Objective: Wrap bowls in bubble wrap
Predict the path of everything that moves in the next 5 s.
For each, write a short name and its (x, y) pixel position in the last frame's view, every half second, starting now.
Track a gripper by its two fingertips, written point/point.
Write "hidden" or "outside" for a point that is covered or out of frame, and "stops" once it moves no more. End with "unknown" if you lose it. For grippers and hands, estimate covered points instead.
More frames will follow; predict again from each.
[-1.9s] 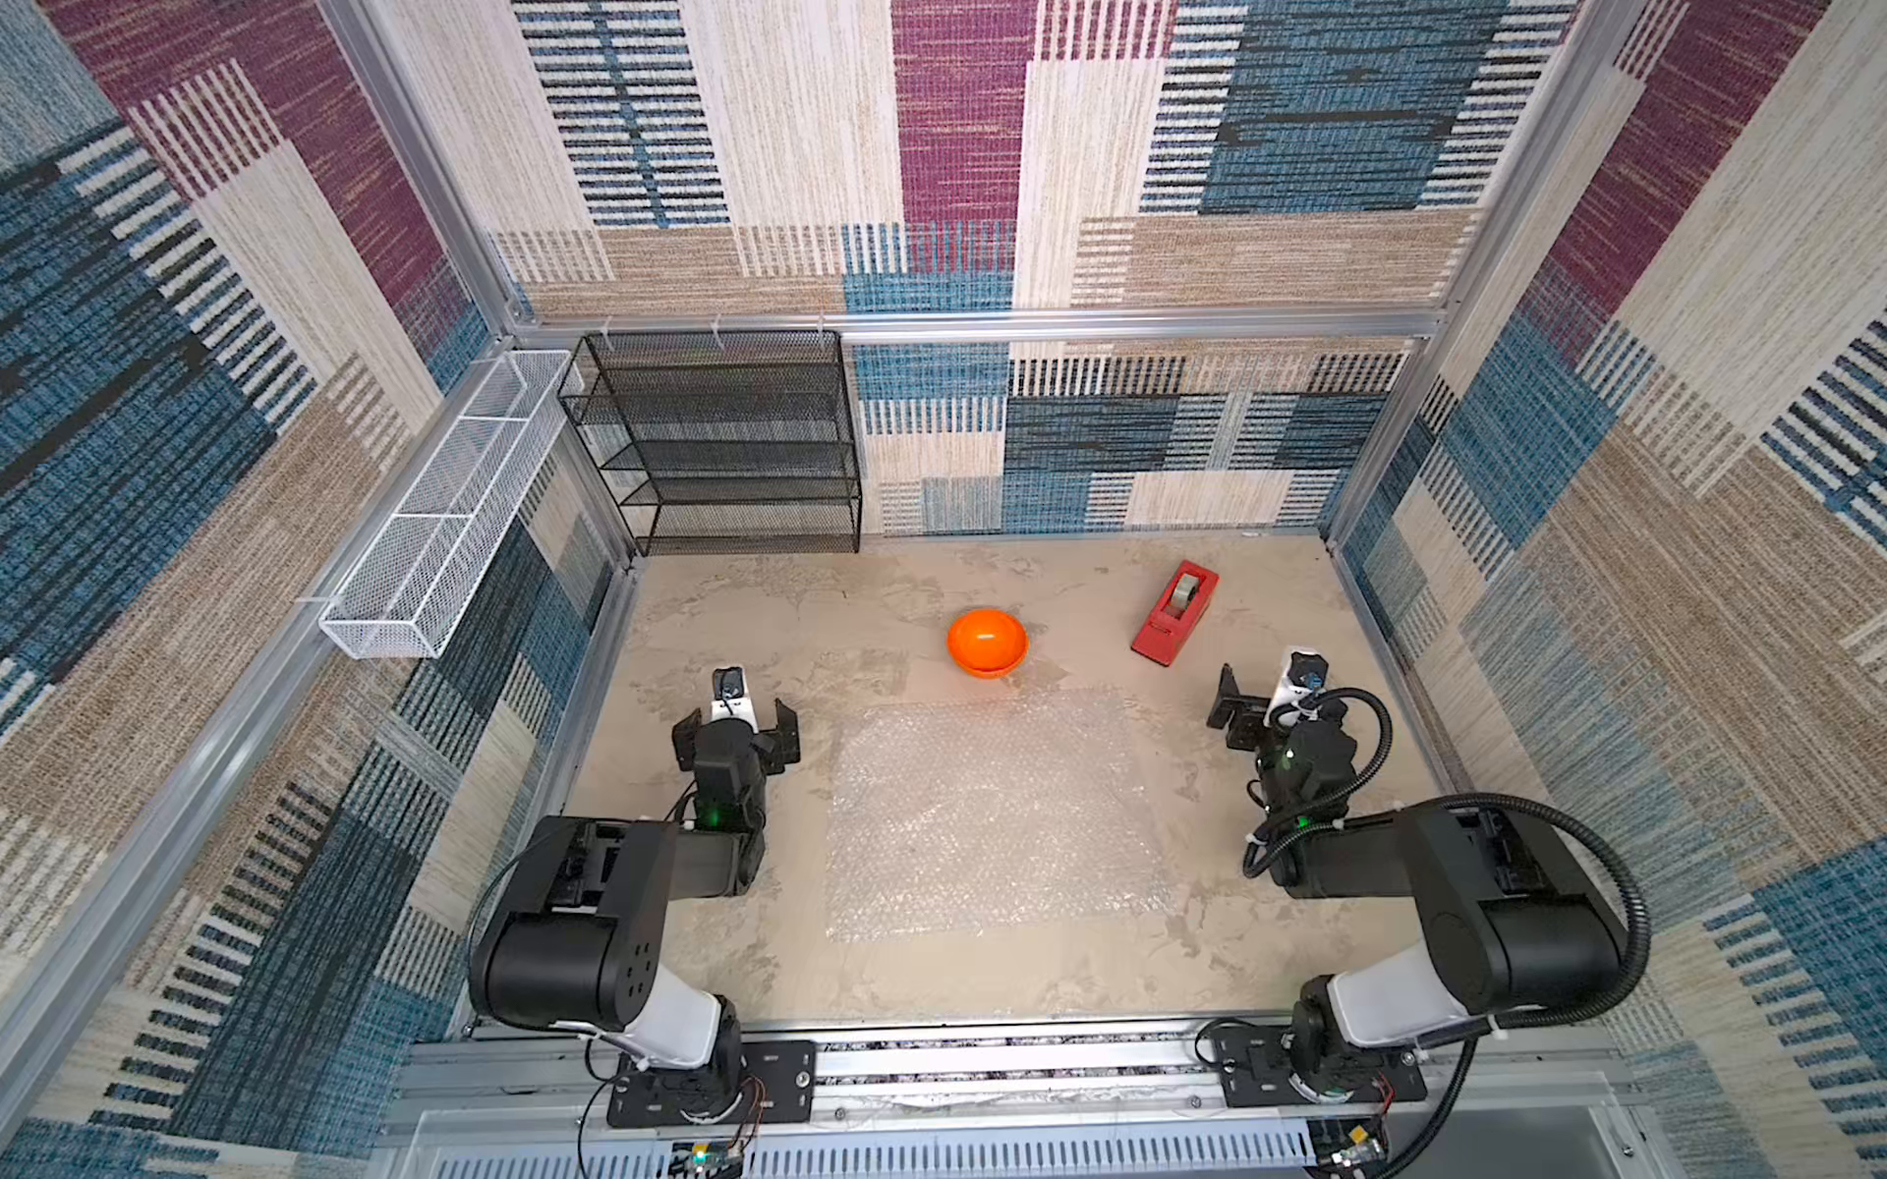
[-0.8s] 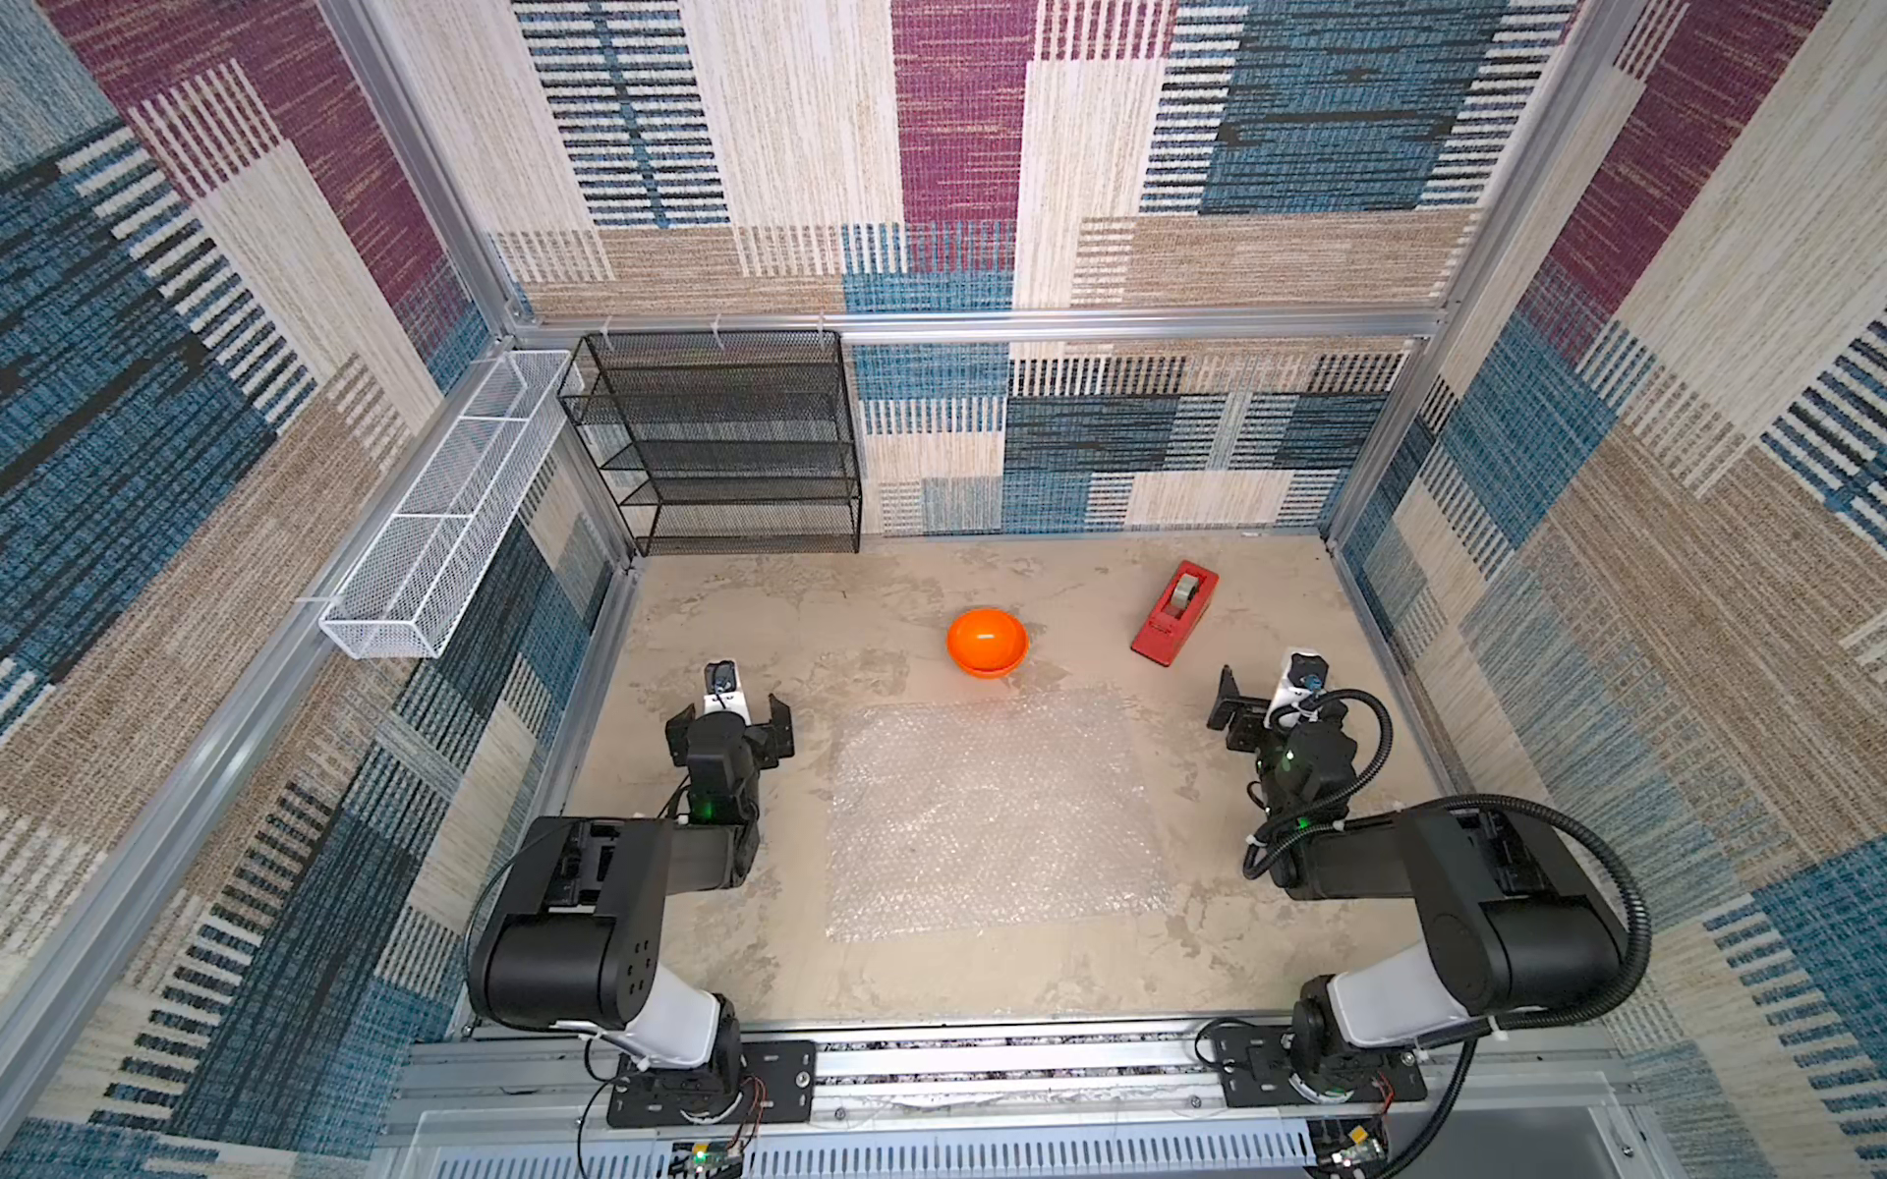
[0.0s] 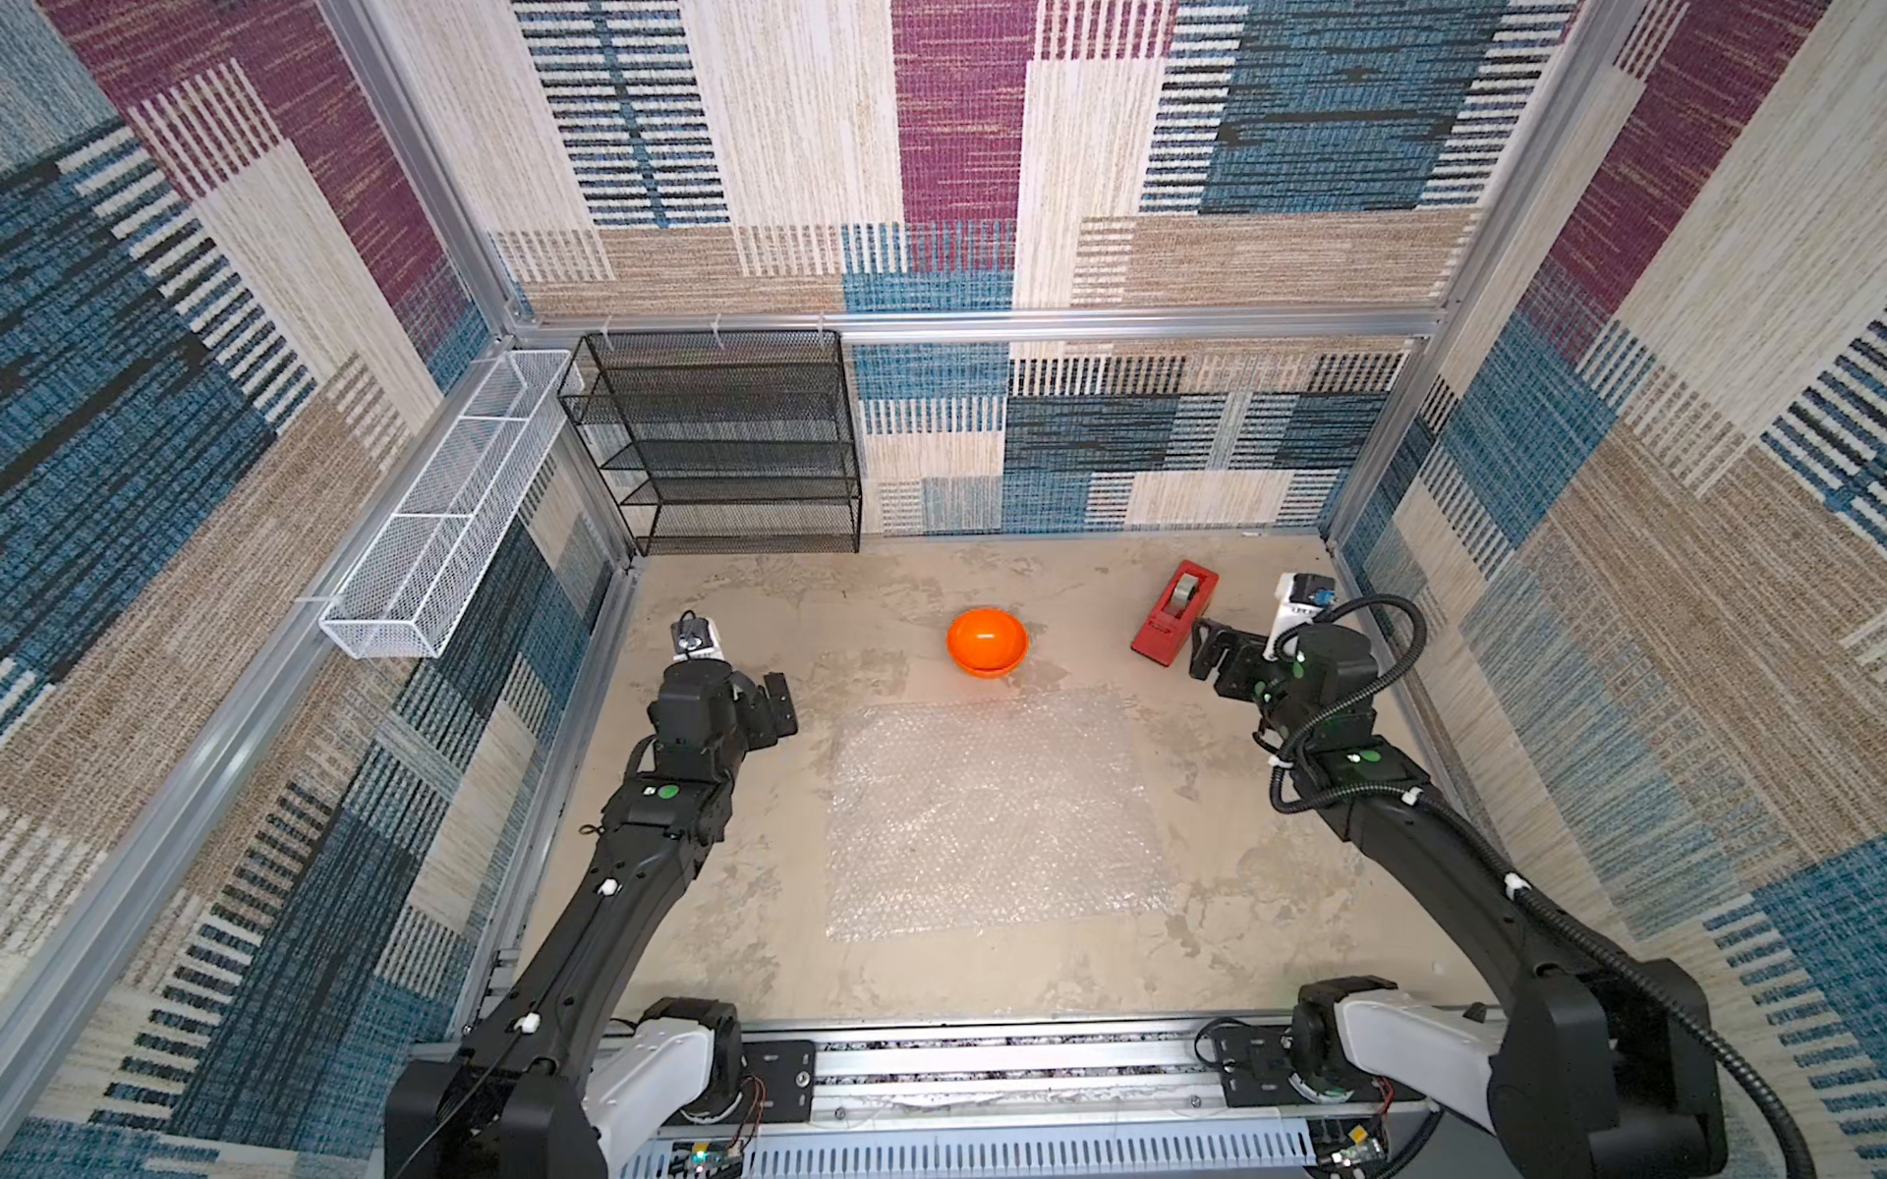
orange bowl: (988, 640) (988, 640) (988, 640) (988, 640) (988, 640) (985, 628) (1000, 722) (997, 777) (994, 792) stops
robot's left gripper: (695, 698)/(774, 680) (727, 736)/(798, 706) (746, 757)/(810, 716) (753, 750)/(818, 714) (748, 751)/(815, 718) (742, 754)/(811, 721) (762, 765)/(829, 732) (807, 765)/(875, 740) (810, 770)/(878, 746) (810, 772)/(878, 747) (834, 769)/(904, 749)
robot's right gripper: (1195, 623)/(1265, 638) (1089, 655)/(1147, 668) (1009, 627)/(1049, 637) (1005, 634)/(1033, 640) (1008, 640)/(1020, 643) (1012, 633)/(1016, 634) (1030, 720)/(1035, 721) (1028, 786)/(1033, 786) (1024, 794)/(1028, 795) (1012, 786)/(1047, 789) (1034, 770)/(1104, 783)

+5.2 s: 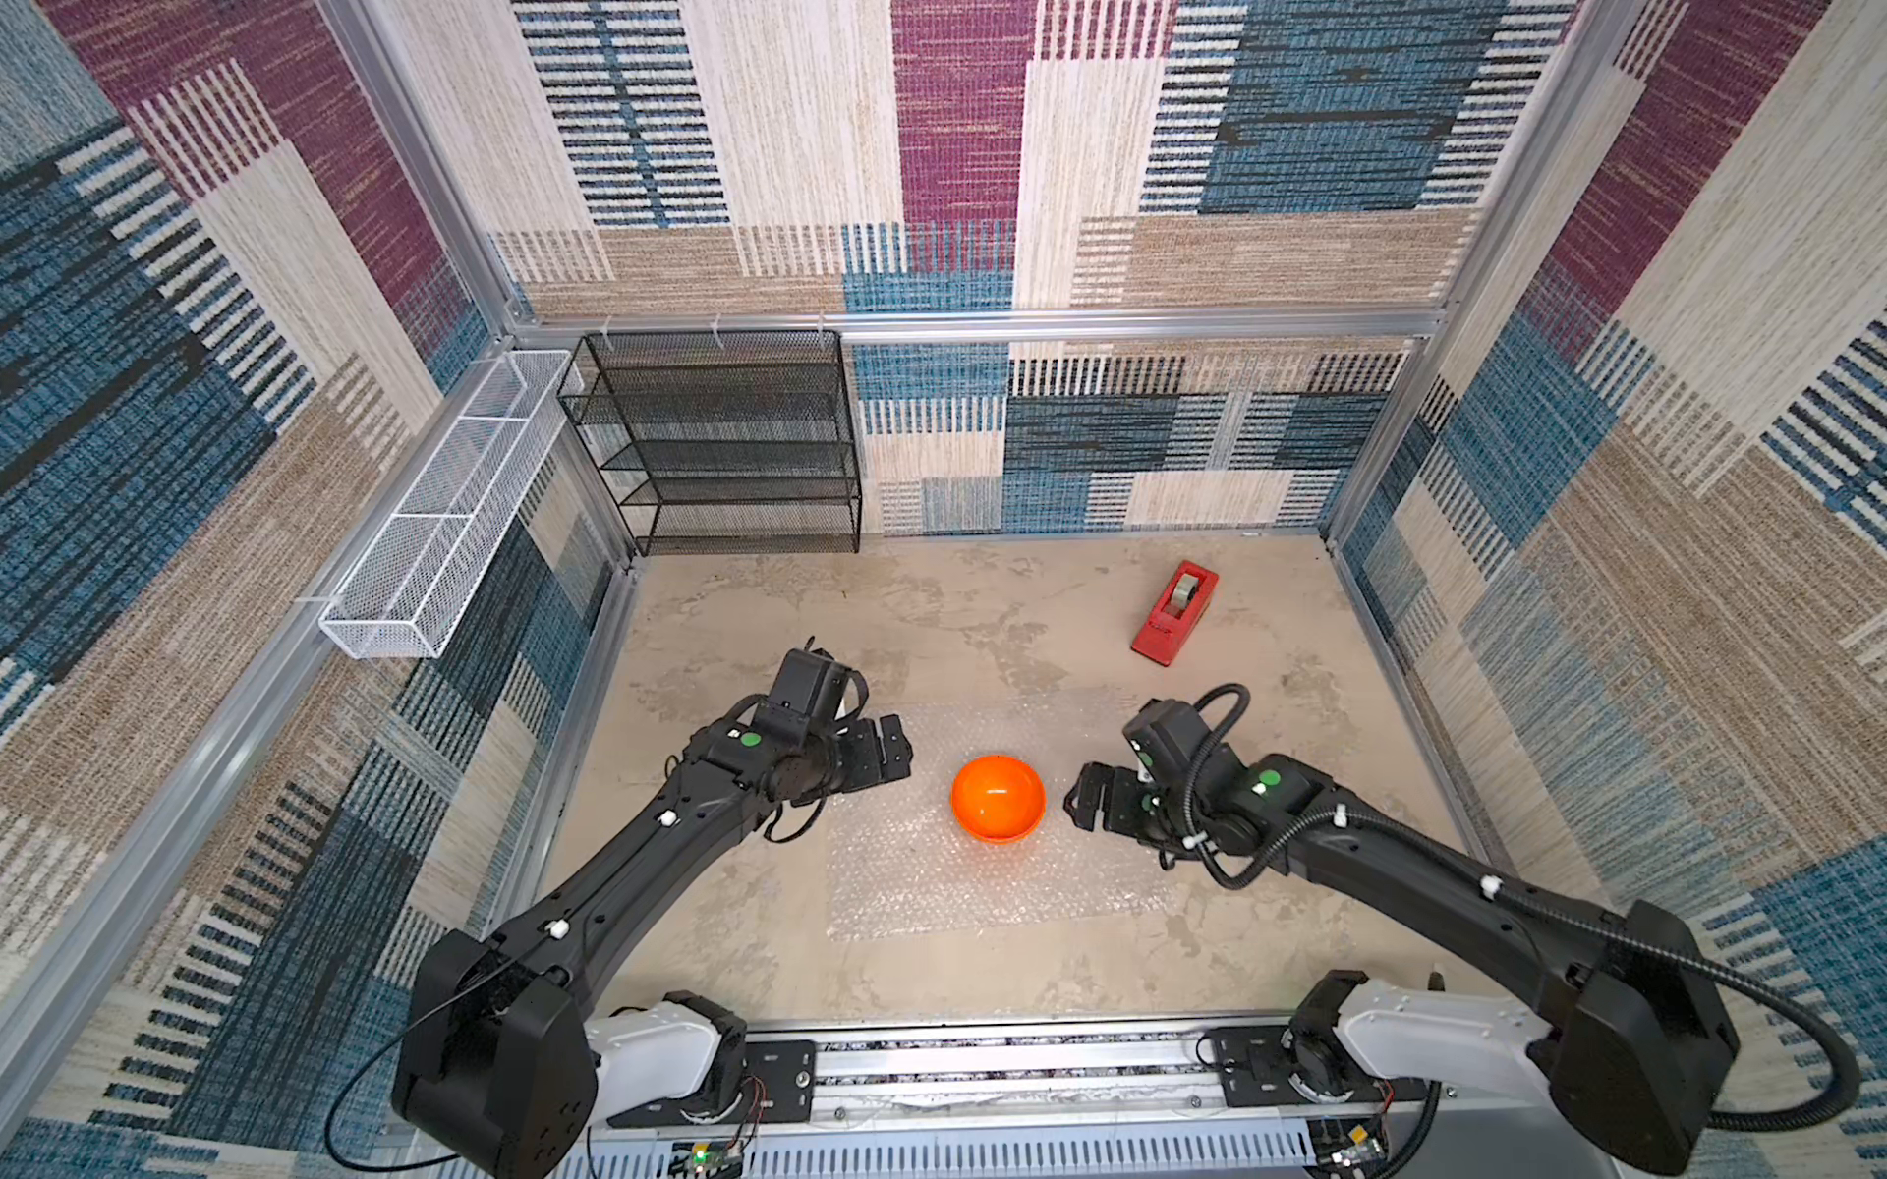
robot's left gripper: (838, 772)/(908, 752) (843, 788)/(914, 764) (842, 792)/(911, 769) (839, 794)/(908, 772) (843, 799)/(911, 778) (856, 802)/(922, 785) (878, 799)/(939, 786) (899, 805)/(954, 797) (934, 809)/(979, 811) (964, 806)/(1001, 812) (972, 800)/(1001, 805)
robot's right gripper: (1066, 804)/(1136, 824) (1127, 850)/(1192, 885) (1131, 887)/(1185, 918) (1122, 876)/(1170, 905) (1133, 882)/(1155, 895) (1125, 865)/(1127, 866) (1068, 818)/(1069, 818) (1009, 791)/(1010, 792) (994, 782)/(994, 783) stops

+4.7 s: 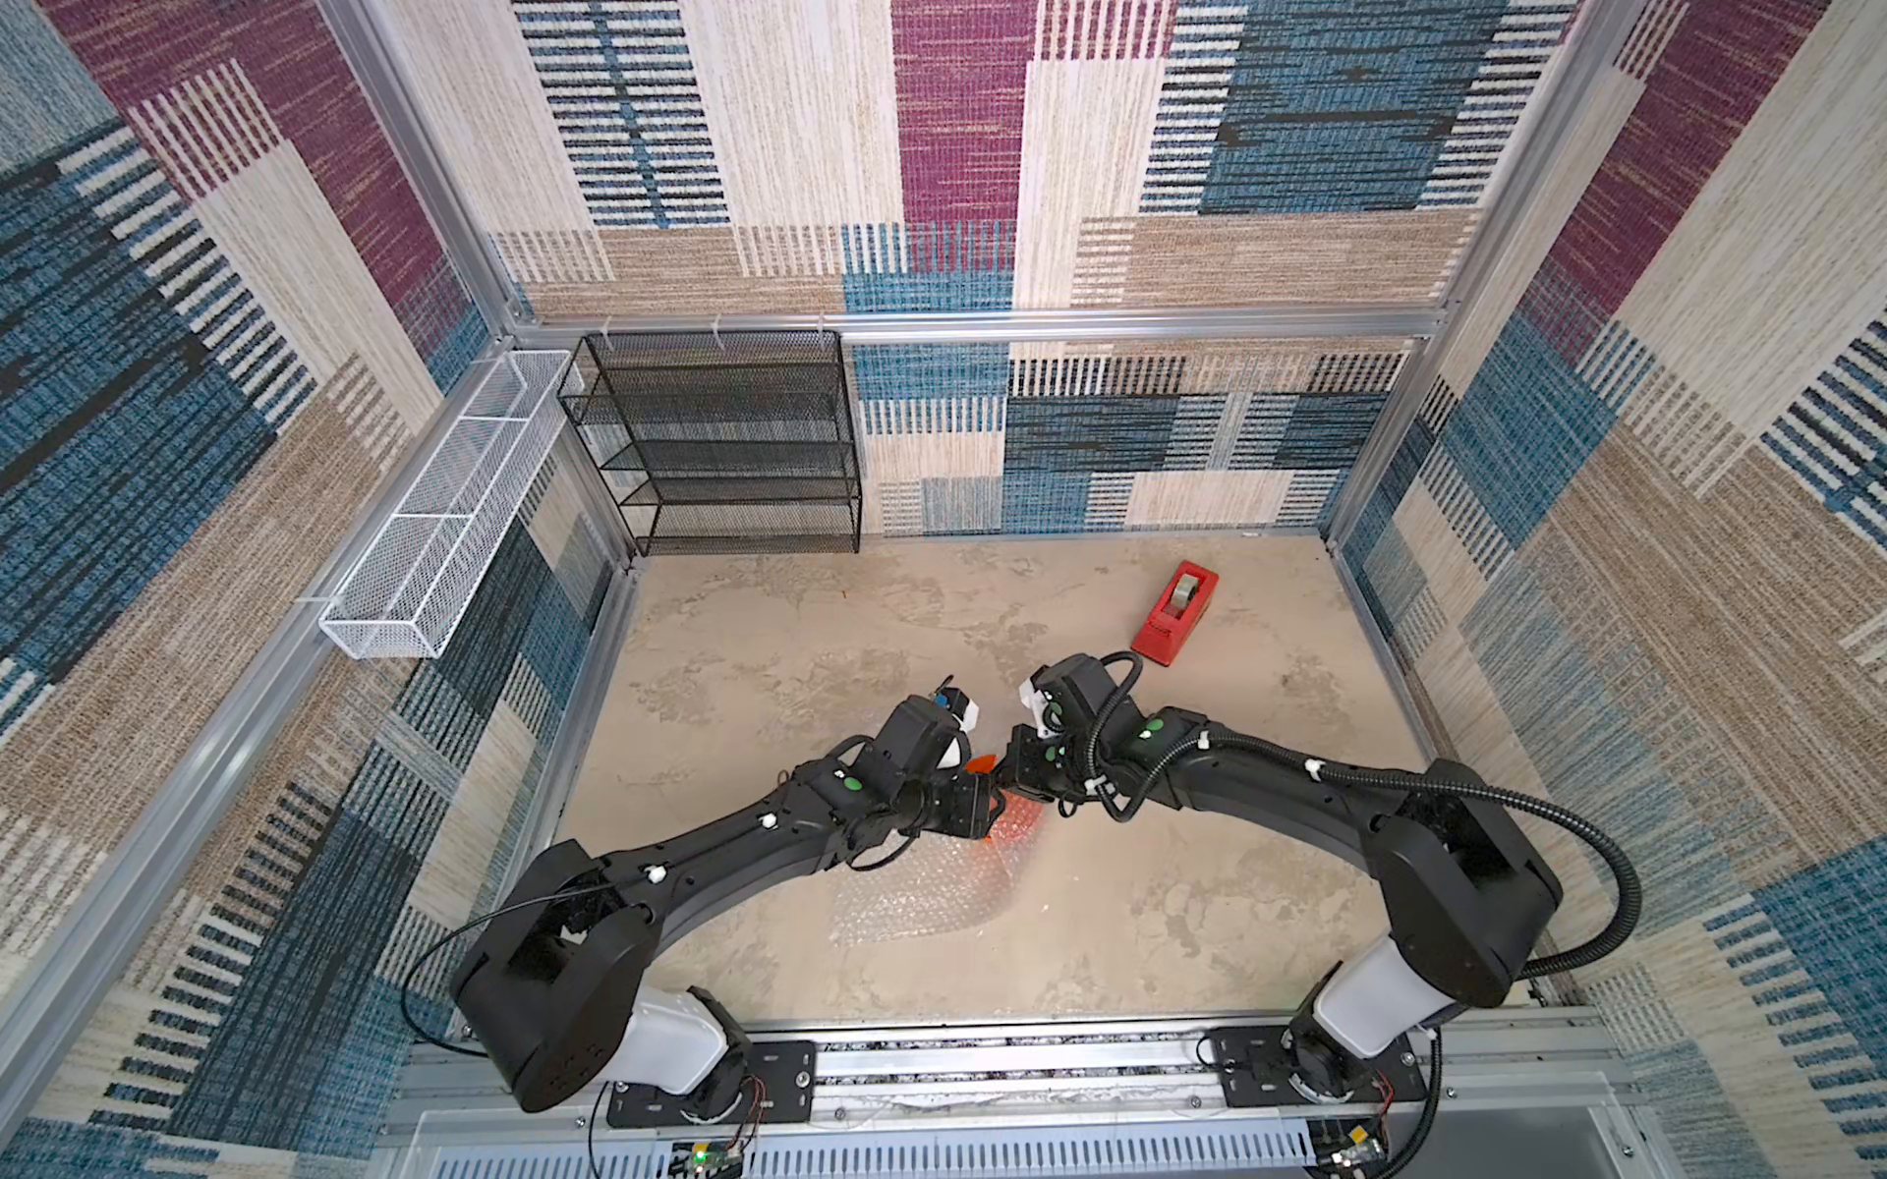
robot's left gripper: (969, 799)/(1004, 805) (977, 796)/(1003, 801) (994, 796)/(1001, 797) (988, 798)/(990, 798) (979, 794)/(979, 794) (966, 799)/(967, 799) (954, 797)/(956, 797) stops
robot's right gripper: (990, 780)/(991, 780) (991, 781)/(993, 782) (993, 779)/(994, 780) (986, 776)/(1004, 783) (986, 764)/(1017, 774) (1054, 744)/(1087, 760) (1078, 740)/(1111, 757) (1082, 711)/(1113, 729) (1076, 689)/(1102, 708) (1065, 680)/(1086, 698) (1068, 689)/(1075, 695)

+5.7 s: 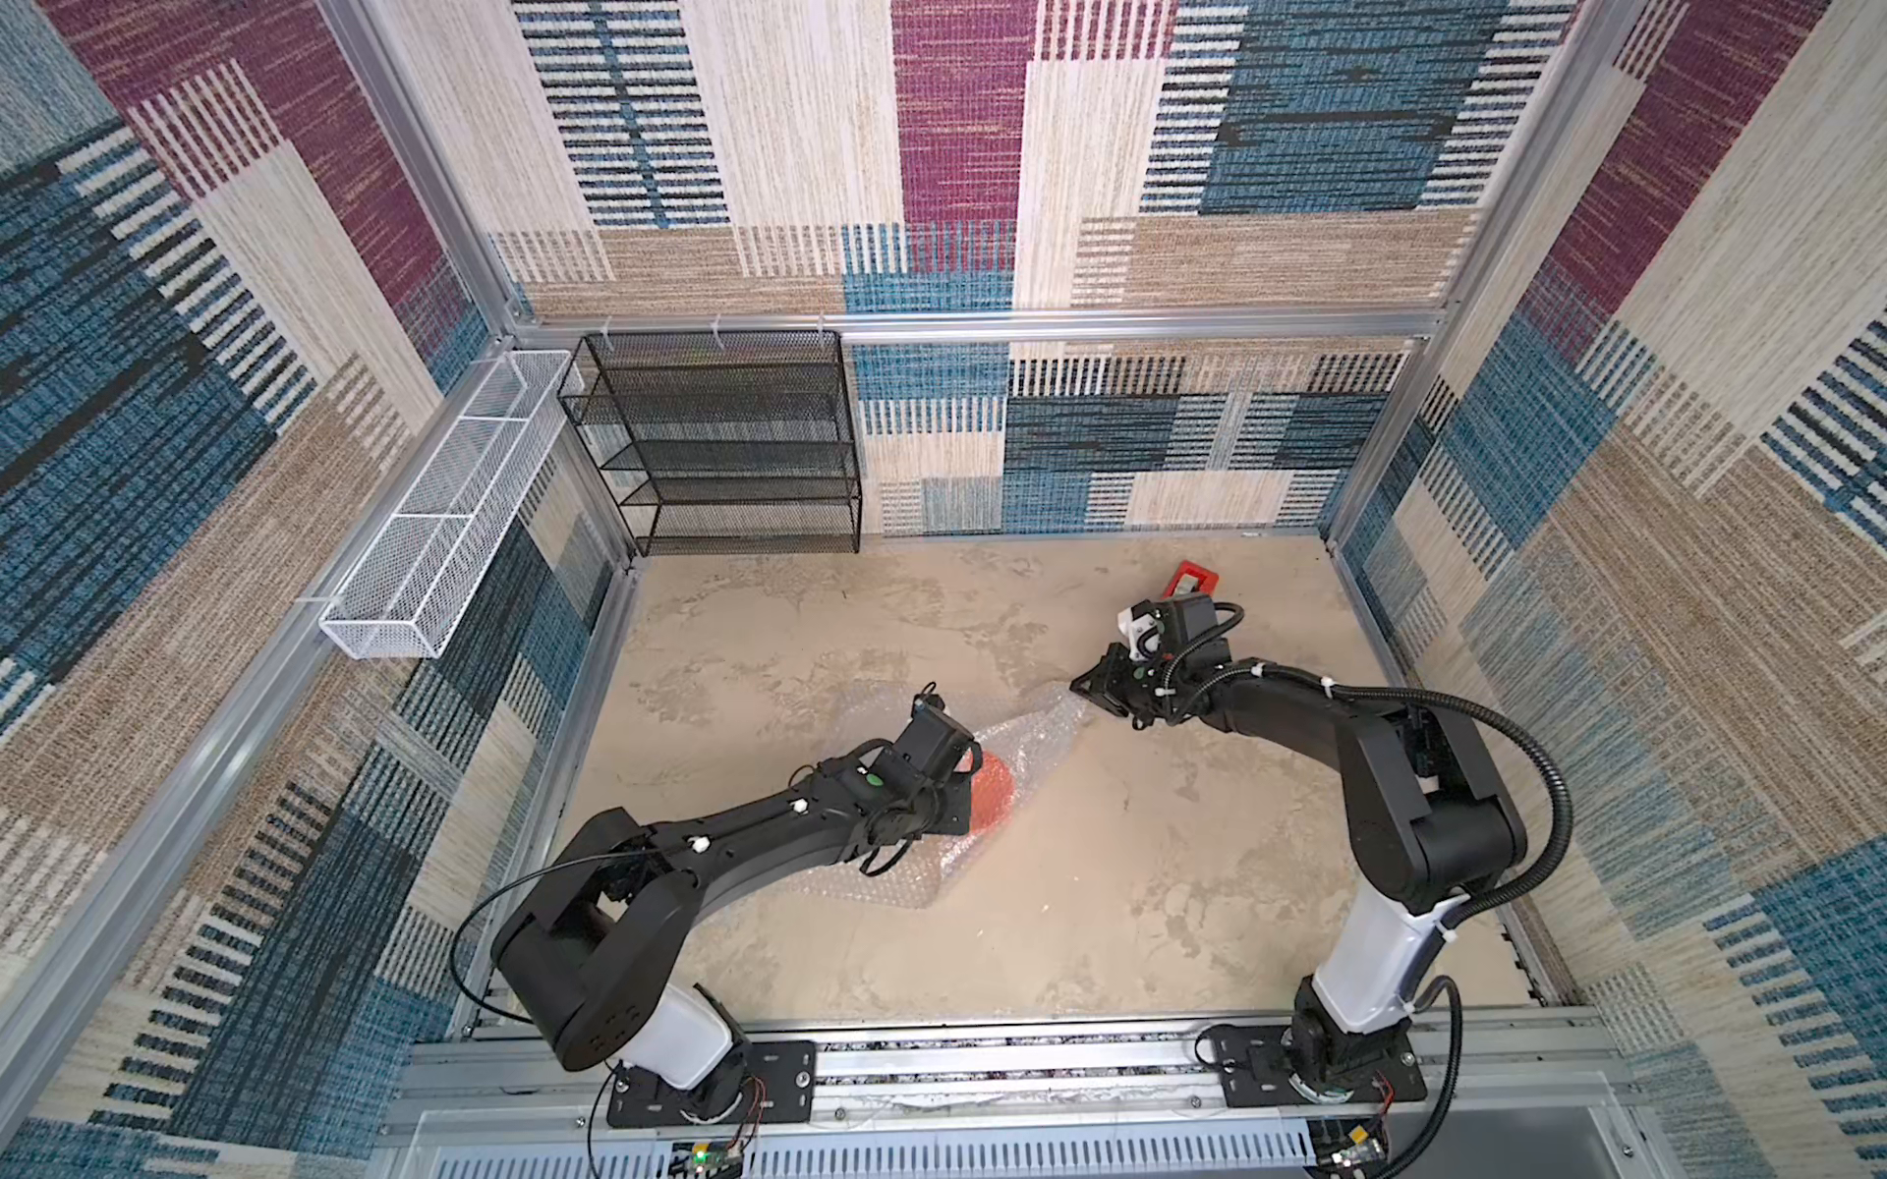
clear bubble wrap sheet: (929, 796) (929, 792) (928, 790) (921, 790) (912, 793) (908, 793) (900, 798) (893, 801) (888, 805) (883, 809) (873, 816)
robot's left gripper: (948, 800)/(949, 800) (949, 801)/(950, 801) (954, 801)/(956, 801) (955, 803)/(956, 803) (954, 802)/(955, 802) (954, 800)/(955, 800) (945, 796)/(946, 796) (932, 797)/(933, 797) (901, 786)/(927, 784) (830, 773)/(868, 766) (769, 790)/(804, 774)
robot's right gripper: (1072, 686)/(1073, 686) (1067, 683)/(1068, 684) (1052, 695)/(1052, 696) (1009, 729)/(1010, 729) (988, 761)/(989, 761) (973, 778)/(976, 780) (961, 780)/(970, 784) (950, 781)/(962, 785) (942, 781)/(956, 784) stops

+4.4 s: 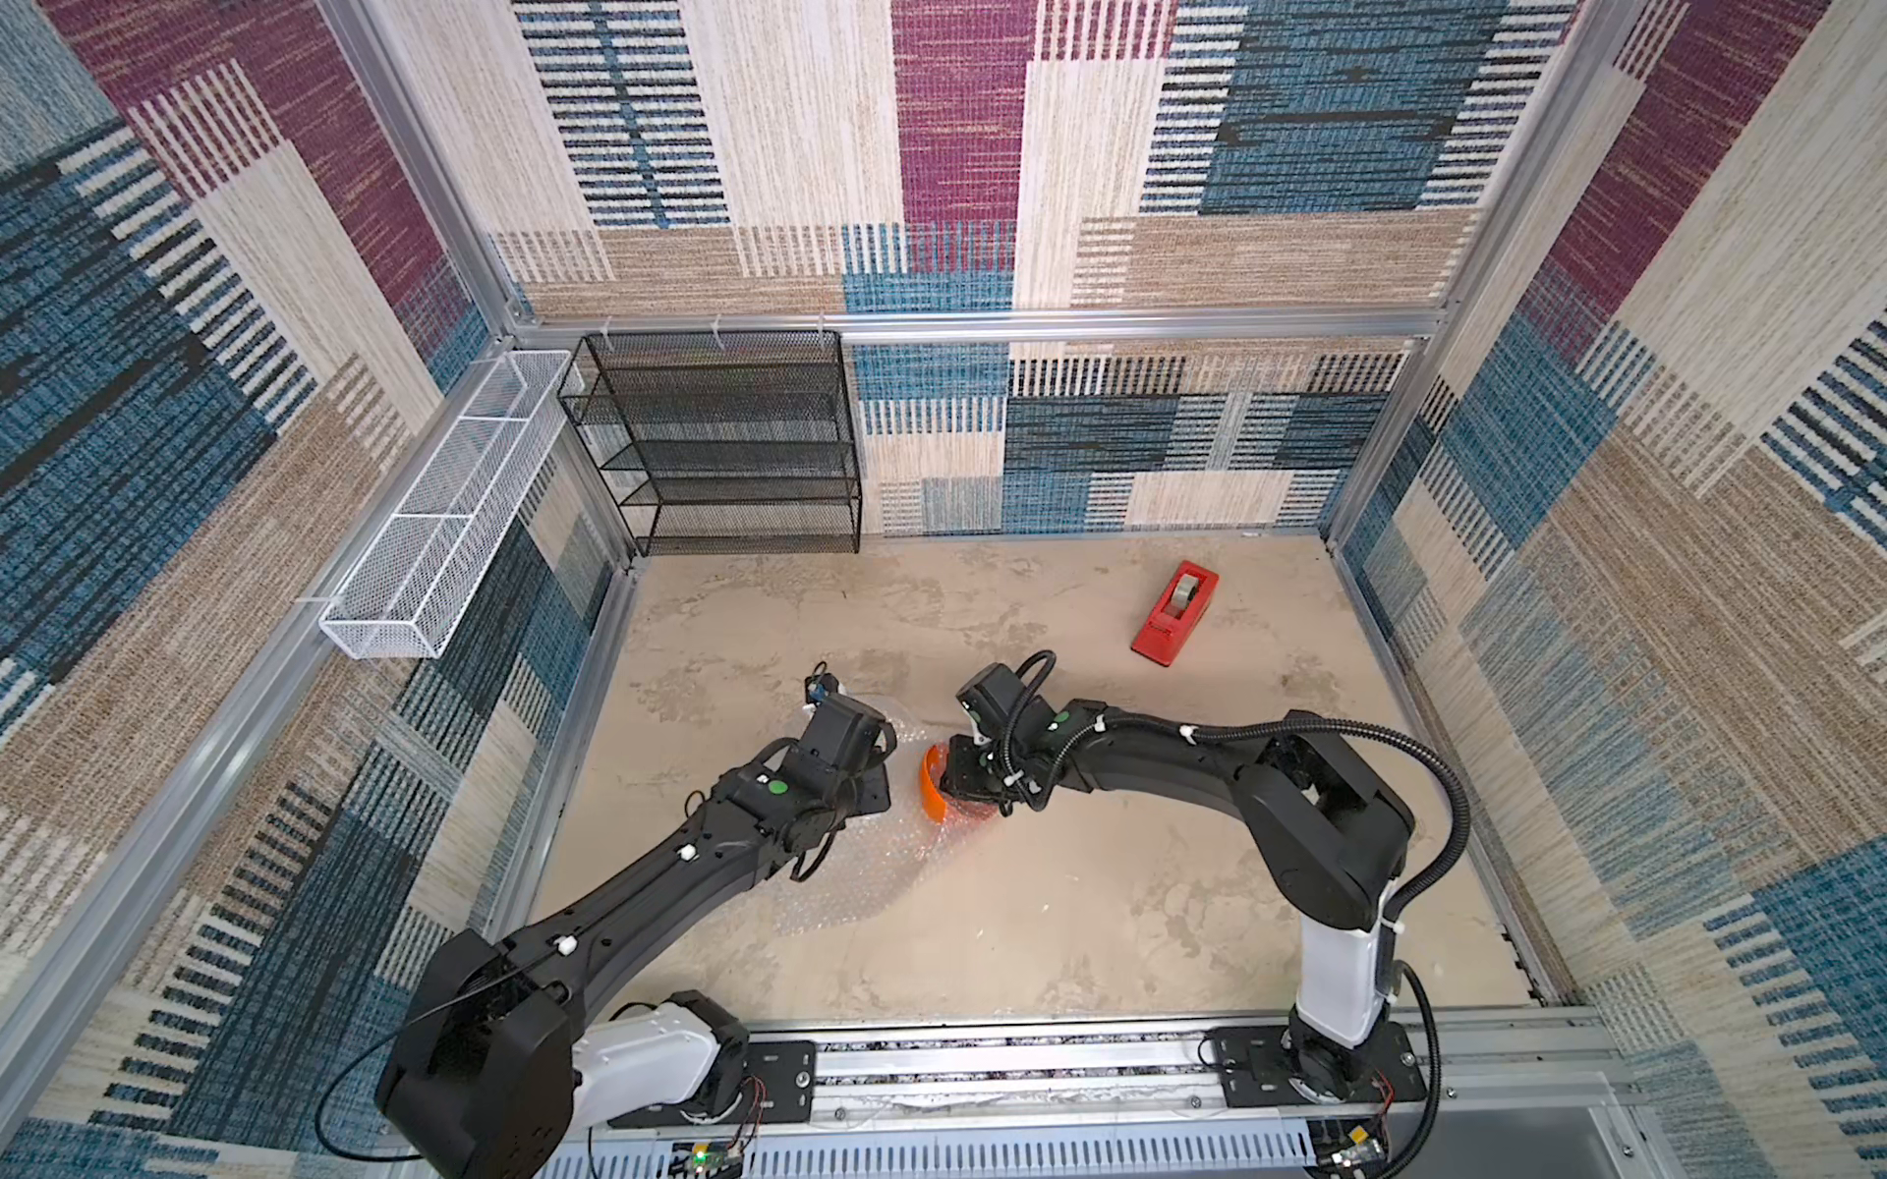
robot's left gripper: (841, 776)/(879, 770) (781, 786)/(818, 772) (760, 766)/(796, 742) (775, 754)/(808, 729) (777, 748)/(799, 733) (788, 734)/(788, 733) (826, 732)/(826, 732) (881, 769)/(882, 768) (911, 780)/(912, 780) stops

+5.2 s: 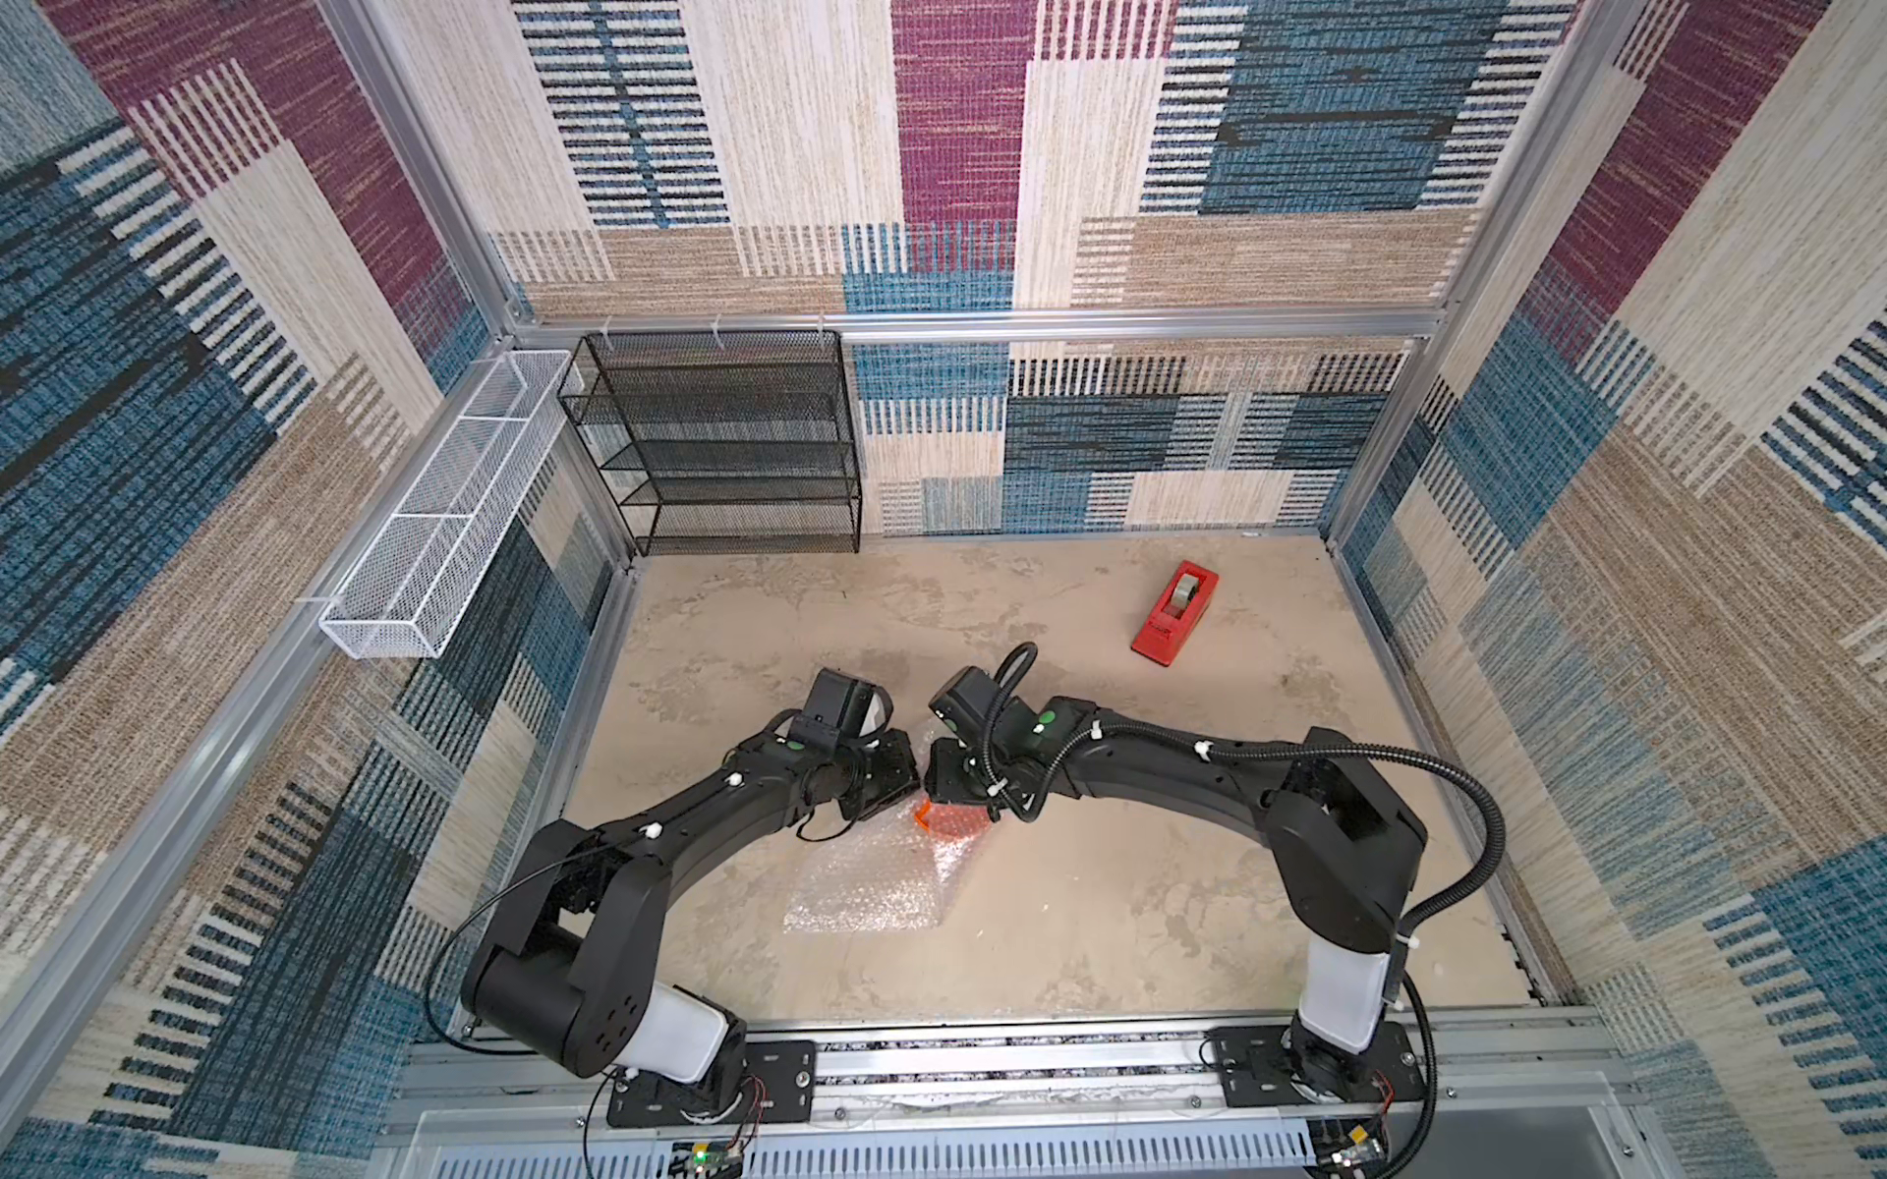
robot's left gripper: (922, 782)/(923, 782) (926, 781)/(927, 781) (933, 781)/(934, 780) (943, 787)/(944, 787) (957, 792)/(957, 791) (966, 797)/(967, 797) (965, 801)/(965, 801) (949, 794)/(958, 790) (854, 836)/(881, 825) (798, 942)/(843, 919) (810, 952)/(853, 931)

